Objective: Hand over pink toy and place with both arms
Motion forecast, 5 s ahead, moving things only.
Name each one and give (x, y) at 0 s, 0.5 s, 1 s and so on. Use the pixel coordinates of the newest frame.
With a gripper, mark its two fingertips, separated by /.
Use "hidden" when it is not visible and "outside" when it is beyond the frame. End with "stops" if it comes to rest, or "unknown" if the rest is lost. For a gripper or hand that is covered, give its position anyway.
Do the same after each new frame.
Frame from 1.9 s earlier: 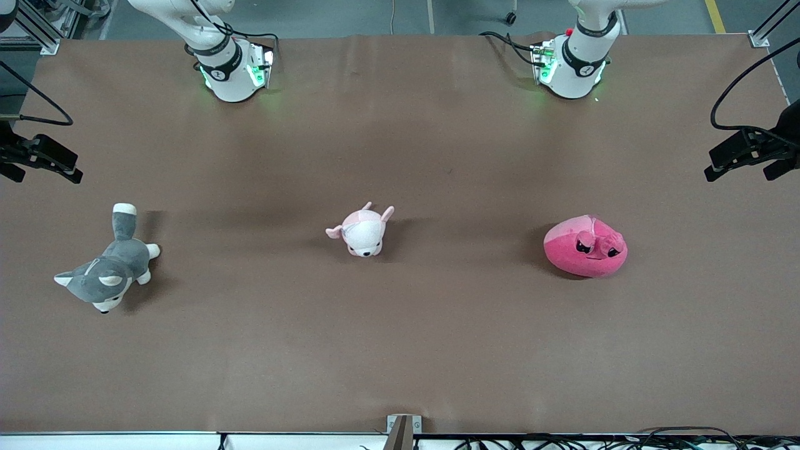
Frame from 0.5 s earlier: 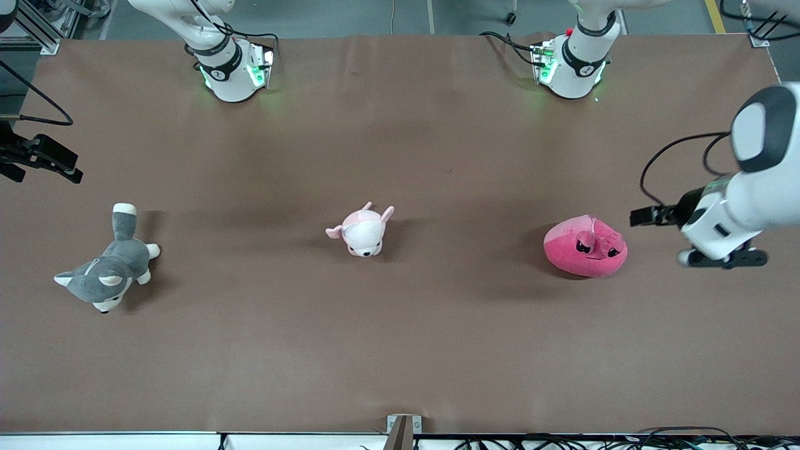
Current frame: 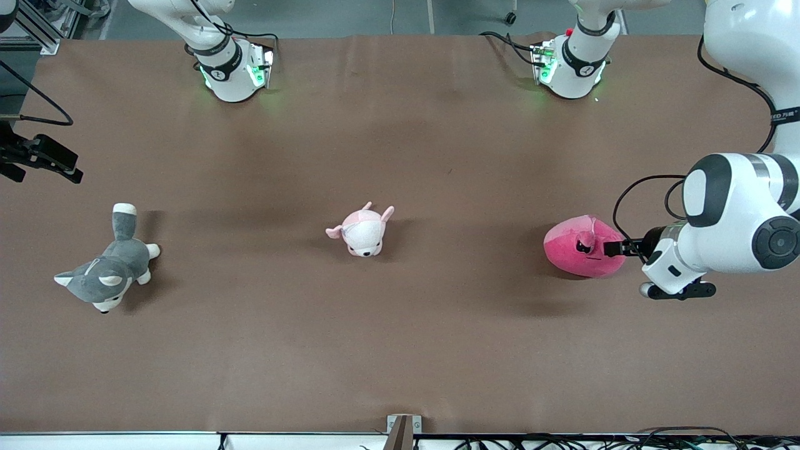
round bright pink plush toy: (585, 246) (585, 246) (571, 243) (558, 241) (480, 220) (387, 195) (328, 183) (331, 183) (331, 183) (330, 188) (267, 209)
robot's left gripper: (608, 249)/(646, 246) (608, 246)/(632, 243) (610, 245)/(614, 244) (595, 235)/(599, 234) (503, 194)/(507, 193) (368, 166)/(373, 166) (329, 158)/(334, 158) (330, 159)/(334, 159) (329, 158)/(334, 158) (329, 159)/(335, 159) (329, 162)/(365, 164)
robot's right gripper: (24, 177)/(78, 178) (24, 177)/(78, 178) (24, 177)/(78, 178) (25, 176)/(79, 177) (97, 175)/(125, 170) (196, 176)/(215, 167) (247, 161)/(268, 149) (278, 159)/(302, 146) (286, 165)/(308, 154) (295, 167)/(300, 165) (242, 178)/(246, 175)

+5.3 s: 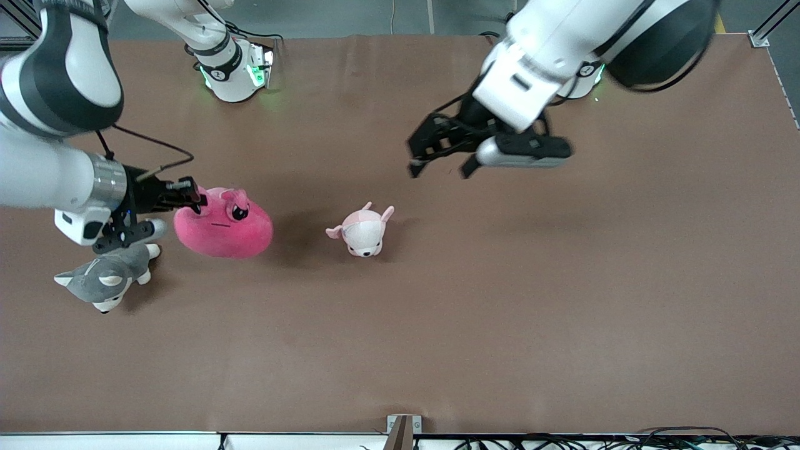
round bright pink plush toy: (224, 224) (232, 244) (229, 255) (226, 257) stops
robot's left gripper: (417, 173)/(465, 174) (608, 174)/(660, 174) (678, 158)/(733, 161) (686, 152)/(740, 155) stops
robot's right gripper: (200, 202)/(205, 200) (200, 230)/(204, 228) (202, 243)/(205, 242) (195, 253)/(212, 247) (103, 238)/(145, 229) (36, 187)/(87, 188) (5, 195)/(61, 198) outside/(51, 199) (13, 183)/(67, 187) (18, 179)/(72, 181) (19, 180)/(72, 182)

